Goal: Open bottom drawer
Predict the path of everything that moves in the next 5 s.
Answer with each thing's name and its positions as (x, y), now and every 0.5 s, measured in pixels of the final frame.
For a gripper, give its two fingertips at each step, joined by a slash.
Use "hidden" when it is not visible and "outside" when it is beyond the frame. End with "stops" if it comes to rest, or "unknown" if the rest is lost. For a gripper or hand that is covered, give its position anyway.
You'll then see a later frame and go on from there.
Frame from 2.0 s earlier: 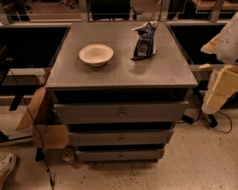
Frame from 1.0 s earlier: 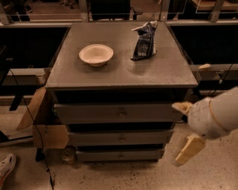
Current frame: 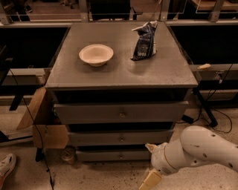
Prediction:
robot gripper with yellow fingers: (146, 145)/(140, 189) (146, 146)/(140, 189) (153, 148)/(147, 187) (160, 150)/(154, 183) (159, 156)/(154, 185) (157, 159)/(152, 188) (154, 160)/(150, 188) (147, 154)/(144, 183) (142, 150)/(138, 178) (138, 146)/(133, 174) (138, 145)/(131, 171)

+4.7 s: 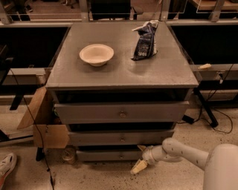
robot gripper with yellow fingers: (138, 146)/(132, 173) (138, 145)/(131, 171) (139, 145)/(131, 169) (140, 145)/(131, 166) (140, 147)/(132, 161) (138, 152)/(134, 160) (137, 153)/(135, 159) (137, 153)/(135, 159) (137, 153)/(135, 160) (140, 150)/(135, 169) (144, 150)/(135, 176)

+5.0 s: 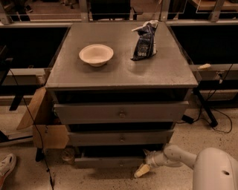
gray drawer with round knob: (120, 156) (120, 157) (120, 157) (120, 159) (120, 160) (120, 160) (120, 160) (120, 160) (120, 160) (120, 161) (120, 163)
robot gripper with yellow fingers: (144, 150)/(135, 176) (142, 150)/(134, 175) (141, 153)/(134, 169) (139, 157)/(136, 166) (138, 159)/(136, 167) (138, 159)/(136, 167) (138, 159)/(135, 168) (139, 158)/(135, 177) (142, 158)/(136, 181) (143, 158)/(137, 183) (142, 164)/(138, 178)

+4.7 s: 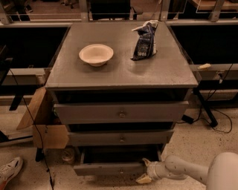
gray drawer with round knob: (120, 161) (120, 163) (120, 165) (121, 165) (121, 166) (121, 167) stops
robot gripper with yellow fingers: (143, 159)/(136, 181) (141, 166)/(139, 177) (140, 170)/(139, 176) (140, 170)/(140, 177) (141, 171)/(140, 177) (142, 170)/(141, 182) (148, 163)/(144, 189) (146, 165)/(142, 189) (145, 168)/(141, 186) (144, 171)/(140, 182) (143, 173)/(141, 181)

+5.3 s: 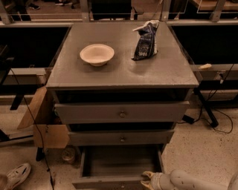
robot gripper with yellow fingers: (142, 174)/(141, 182) (142, 174)/(141, 182) (142, 176)/(141, 183) (142, 176)/(141, 184) (144, 176)/(142, 187) (146, 174)/(142, 189) (149, 173)/(144, 189) (148, 175)/(144, 189) (147, 176)/(143, 189) (146, 177)/(143, 187) (144, 178)/(143, 185)

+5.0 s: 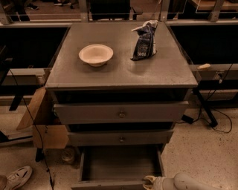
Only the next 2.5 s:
robot gripper with yellow fingers: (144, 178)/(143, 185) (144, 178)/(143, 186) (145, 179)/(144, 186) (146, 180)/(145, 187) (148, 180)/(146, 188) (150, 180)/(147, 189)

